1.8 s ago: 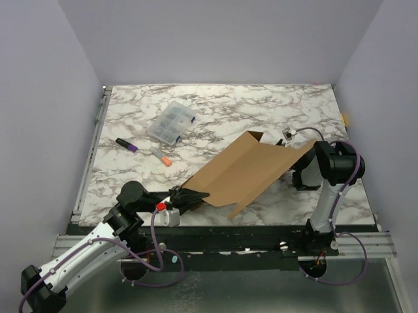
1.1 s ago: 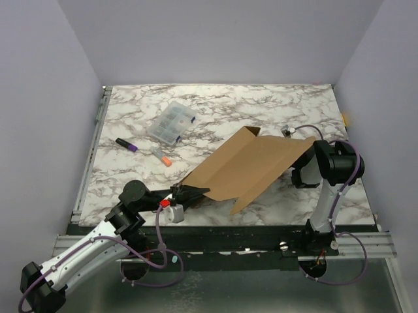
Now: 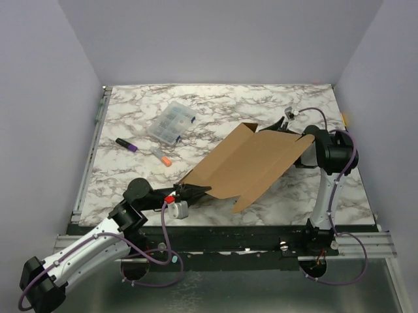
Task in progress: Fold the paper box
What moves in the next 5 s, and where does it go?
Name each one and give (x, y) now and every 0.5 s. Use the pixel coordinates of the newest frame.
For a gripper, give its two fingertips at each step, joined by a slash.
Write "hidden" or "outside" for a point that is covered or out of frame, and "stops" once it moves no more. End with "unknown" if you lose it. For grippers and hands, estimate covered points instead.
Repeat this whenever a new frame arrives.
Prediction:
brown cardboard box: (244, 164) (242, 158) (240, 156) (236, 155) (232, 153) (229, 152) (226, 150) (221, 149) (217, 148) (216, 146) (218, 144)
robot's left gripper: (212, 190)/(212, 190) (213, 187)/(213, 187) (212, 184)/(212, 184) (210, 181)/(210, 181) (209, 177)/(209, 177) (209, 175)/(209, 175) (210, 171)/(210, 171) (208, 166)/(208, 166) (208, 162)/(208, 162) (209, 161)/(209, 161) (208, 158)/(208, 158)
robot's right gripper: (254, 140)/(258, 131) (246, 141)/(247, 133) (243, 140)/(244, 131) (245, 139)/(246, 130) (244, 135)/(244, 124) (239, 141)/(236, 130) (232, 138)/(231, 131) (229, 136)/(229, 132) (229, 134)/(230, 128) (225, 134)/(225, 130) (225, 129)/(225, 129)

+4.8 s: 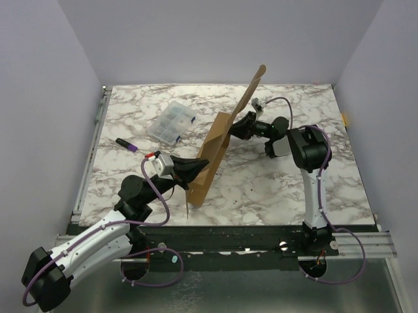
brown cardboard box: (217, 144) (220, 147) (223, 150) (226, 163) (230, 176) (235, 169) (242, 158) (249, 146) (248, 141) (244, 145) (241, 149)
robot's left gripper: (208, 160)/(208, 160) (207, 152)/(209, 154) (200, 154)/(208, 164) (172, 162)/(187, 170) (169, 167)/(185, 173) (167, 167)/(184, 174) (170, 168)/(186, 175) (180, 175)/(194, 176) (181, 174)/(197, 171) (183, 160)/(198, 161) (201, 147)/(203, 147)
robot's right gripper: (225, 130)/(225, 129) (229, 124)/(229, 123) (243, 126)/(243, 126) (266, 154)/(266, 153) (268, 163)/(272, 159) (274, 168)/(275, 168) (275, 165)/(279, 161) (292, 155)/(292, 154) (291, 152)/(304, 151) (266, 163)/(265, 143) (253, 188)/(247, 170)

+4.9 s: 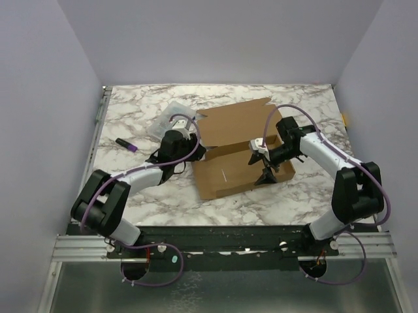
brown cardboard box: (241, 149) (243, 149) (245, 150) (248, 151) (249, 151) (250, 151) (250, 151) (250, 153) (250, 154) (251, 154) (255, 156)
robot's left gripper: (199, 148)/(205, 148) (202, 151)/(202, 151) (217, 156)/(217, 156) (223, 154)/(223, 154) (227, 152)/(227, 152) (227, 150)/(227, 150) (216, 153)/(218, 153) (213, 193)/(214, 193) (214, 196)/(214, 196) (217, 192)/(217, 192) (230, 189)/(230, 189)
robot's right gripper: (255, 184)/(248, 165) (246, 191)/(242, 180) (241, 190)/(241, 189) (240, 190)/(240, 190) (240, 190)/(240, 190) (240, 190)/(240, 190) (240, 190)/(240, 190) (241, 193)/(241, 192) (241, 193)/(240, 193) (241, 193)/(241, 193) (237, 194)/(237, 194)

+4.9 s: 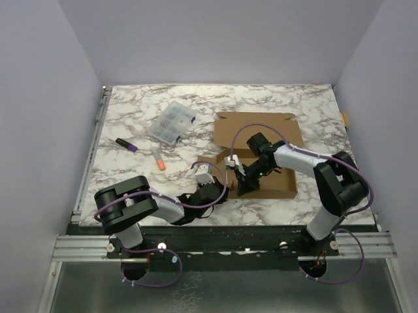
robot's left gripper: (230, 189)/(230, 189) (223, 184)/(224, 183) (182, 167)/(194, 163) (198, 174)/(205, 173) (211, 169)/(211, 169) (225, 170)/(225, 170) (227, 173)/(233, 173) (224, 177)/(229, 175) (224, 175)/(228, 172) (220, 177)/(224, 172) (225, 170)/(229, 168)

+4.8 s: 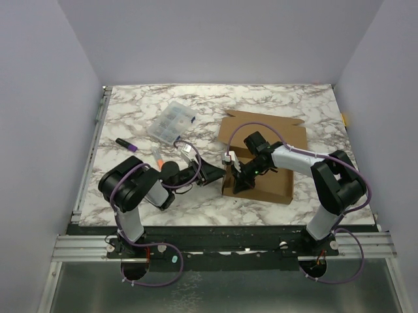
brown cardboard box: (261, 156) (263, 155) (265, 153) (267, 152) (270, 151) (271, 150) stops
robot's left gripper: (222, 173)/(225, 170) (224, 169)/(231, 167) (225, 167)/(232, 166) (226, 164)/(235, 163) (232, 163)/(242, 163) (236, 163)/(249, 165) (234, 162)/(248, 165) (232, 163)/(247, 166) (232, 163)/(248, 166) (225, 162)/(239, 162) (234, 160)/(245, 161)
robot's right gripper: (234, 192)/(234, 192) (233, 189)/(233, 189) (234, 189)/(234, 187) (240, 187)/(239, 183) (252, 189)/(252, 187) (257, 181)/(257, 179) (252, 154)/(253, 153) (250, 154)/(251, 154) stops

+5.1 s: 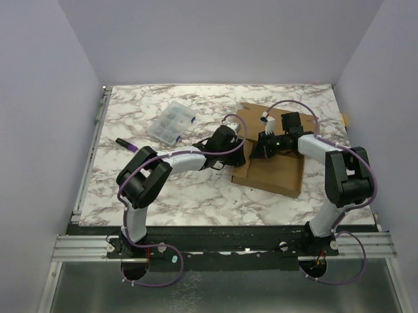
brown cardboard box: (273, 149) (277, 145) (271, 153) (266, 154) (260, 153) (255, 153) (255, 153) (255, 153) (257, 150) (259, 144) (262, 147)
robot's left gripper: (235, 160)/(244, 161) (235, 162)/(235, 162) (225, 163)/(230, 165) (228, 152)/(236, 156) (229, 158)/(229, 158) (209, 155)/(219, 157) (190, 138)/(209, 136) (199, 142)/(214, 139) (204, 128)/(218, 125) (198, 123)/(209, 120) (199, 123)/(207, 121)
robot's right gripper: (250, 157)/(251, 156) (254, 153)/(255, 152) (257, 162)/(258, 161) (257, 162)/(259, 161) (258, 161)/(260, 159) (287, 143)/(301, 141) (292, 142)/(305, 153) (290, 139)/(296, 147) (296, 134)/(297, 135) (297, 125)/(297, 125) (297, 126)/(298, 126)

